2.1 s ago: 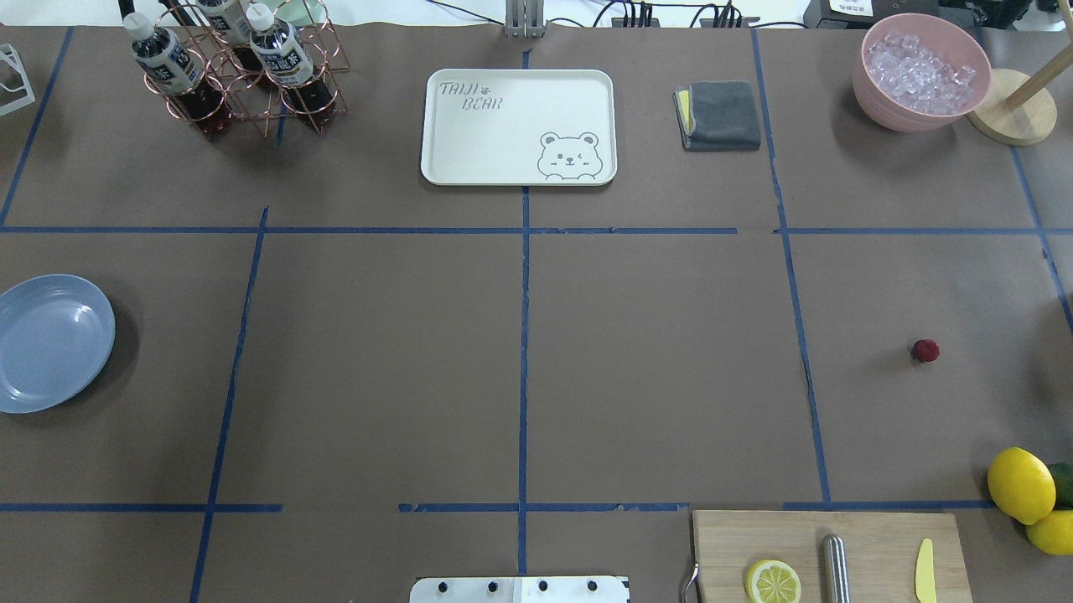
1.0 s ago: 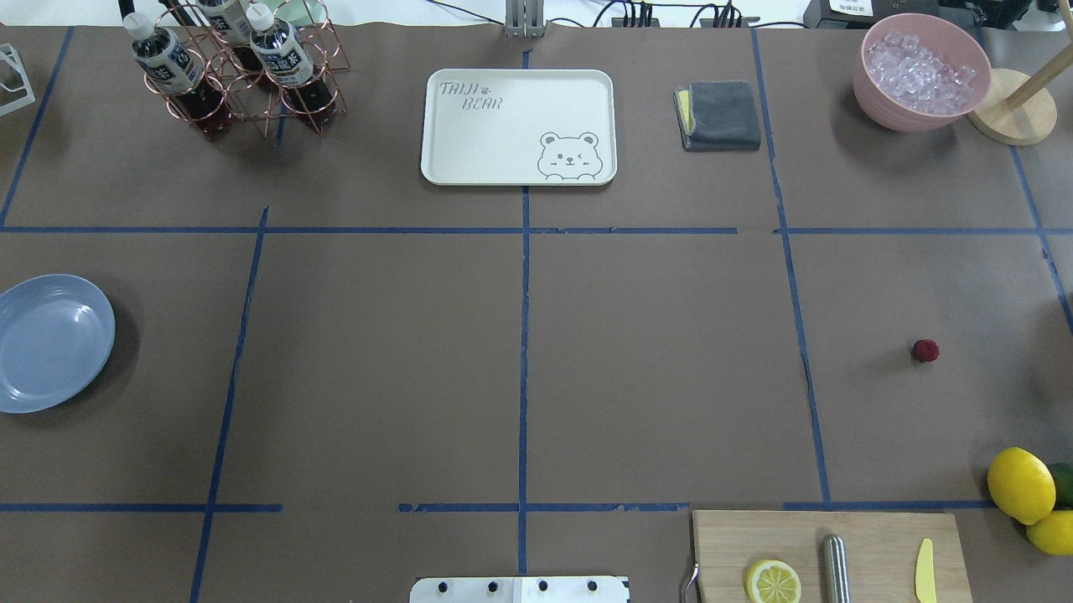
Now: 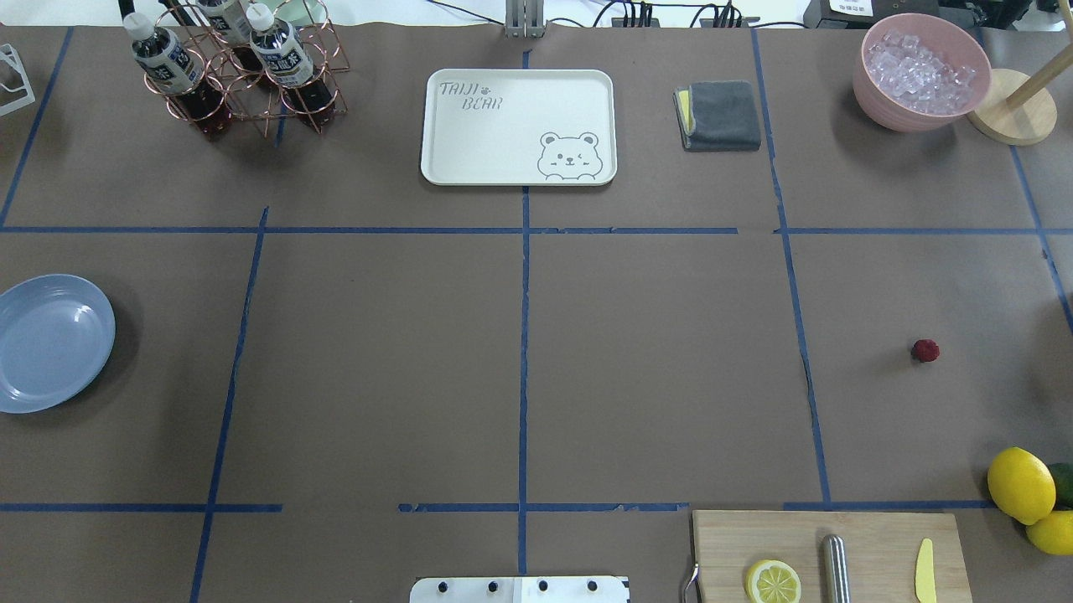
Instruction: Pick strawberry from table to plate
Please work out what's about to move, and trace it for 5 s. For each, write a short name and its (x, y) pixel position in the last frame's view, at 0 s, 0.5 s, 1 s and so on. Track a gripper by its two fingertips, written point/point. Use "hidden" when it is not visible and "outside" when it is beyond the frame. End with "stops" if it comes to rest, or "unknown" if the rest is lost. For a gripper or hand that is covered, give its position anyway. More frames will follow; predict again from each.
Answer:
blue plate: (42, 343) (42, 343) (42, 343) (42, 343) (43, 343) (72, 343) (101, 342) (158, 327) (341, 293) (496, 328) (505, 335)
robot's left gripper: outside outside outside outside/(0, 316) outside/(7, 334) outside/(16, 342) (27, 335)/(32, 337) (92, 303)/(95, 303) (298, 279)/(300, 279) (445, 336)/(448, 336) (472, 365)/(475, 364)

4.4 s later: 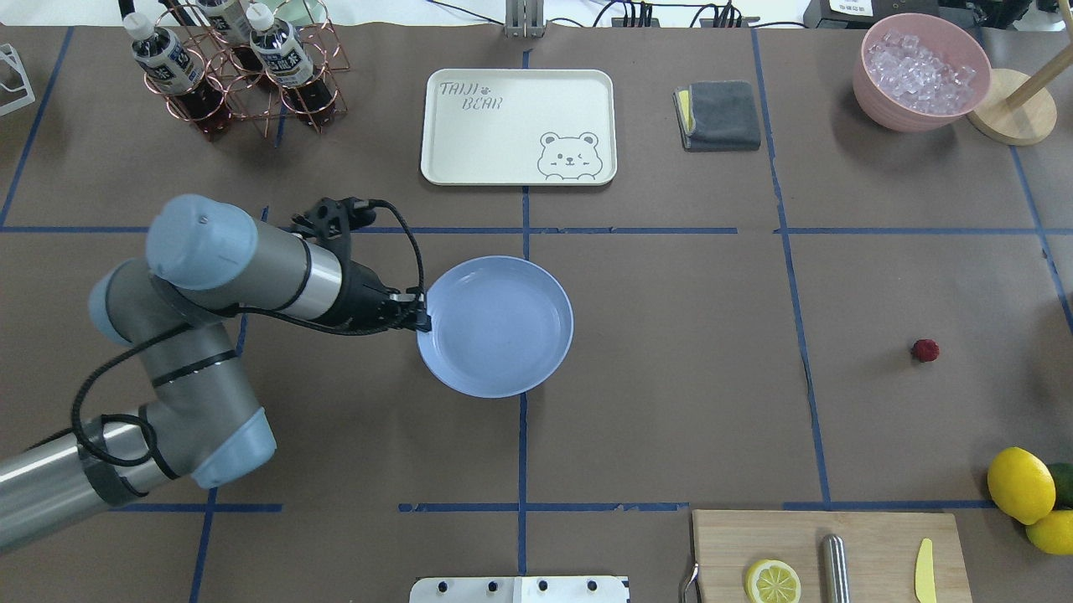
blue plate: (495, 327) (503, 334) (512, 341) (520, 347) stops
robot's left gripper: (428, 323)/(431, 323) (470, 362)/(473, 362) (469, 359)/(472, 359) (459, 344)/(463, 343) (438, 334)/(471, 330) (333, 261)/(392, 263) (142, 155)/(202, 178) outside/(60, 159) outside/(39, 154) stops
robot's right gripper: outside outside outside outside outside (1046, 219)/outside (939, 279)/(990, 261) (920, 331)/(971, 311) (916, 351)/(963, 331) (904, 348)/(948, 329) (891, 347)/(932, 328)

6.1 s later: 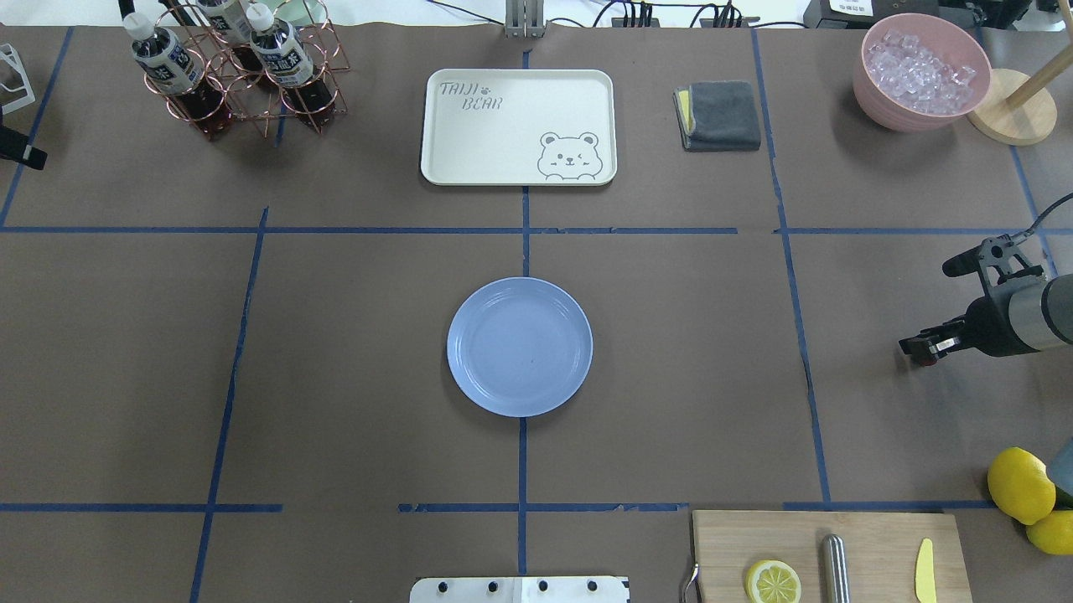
red strawberry: hidden hidden (925, 350) (902, 340) (804, 296) (630, 285) (526, 307) hidden hidden hidden hidden
robot's left gripper: outside/(43, 162) outside/(44, 161) outside/(45, 162) outside/(44, 163) outside/(39, 169) outside outside outside outside stops
robot's right gripper: (899, 348)/(919, 338) (899, 355)/(932, 339) (905, 363)/(936, 347) (899, 353)/(915, 345) (790, 306)/(810, 301) (604, 283)/(628, 283) (512, 308)/(535, 308) (491, 340)/(512, 340) (499, 345)/(521, 345) (504, 350)/(528, 350) (490, 333)/(548, 332)

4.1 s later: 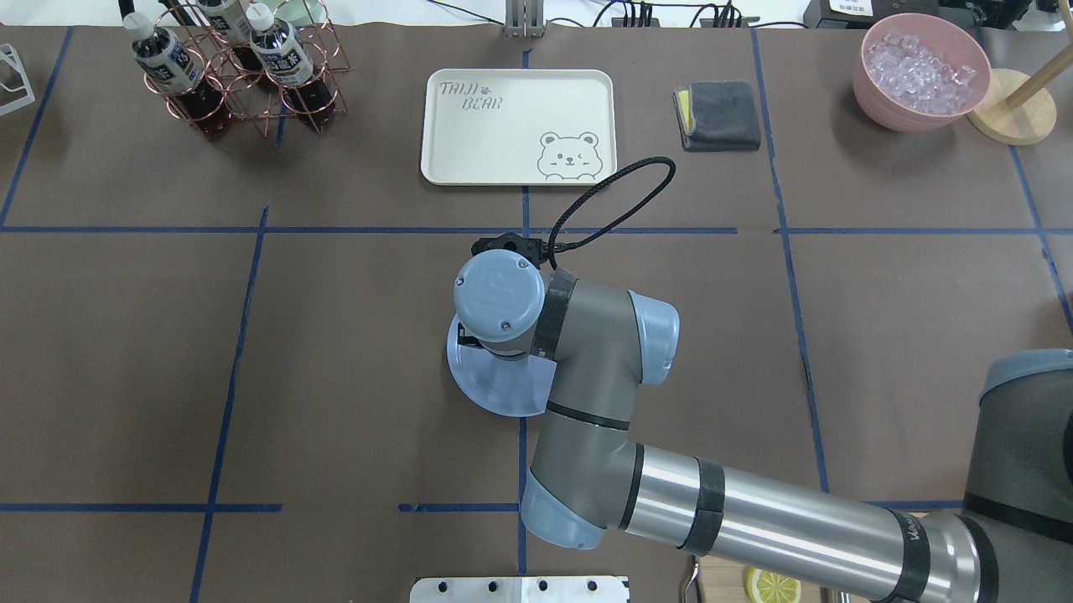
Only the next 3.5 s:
robot's right gripper: (503, 346)/(524, 346) (501, 351)/(530, 351) (502, 314)/(567, 311) (697, 201)/(764, 183) (976, 198)/(1039, 169) outside outside outside

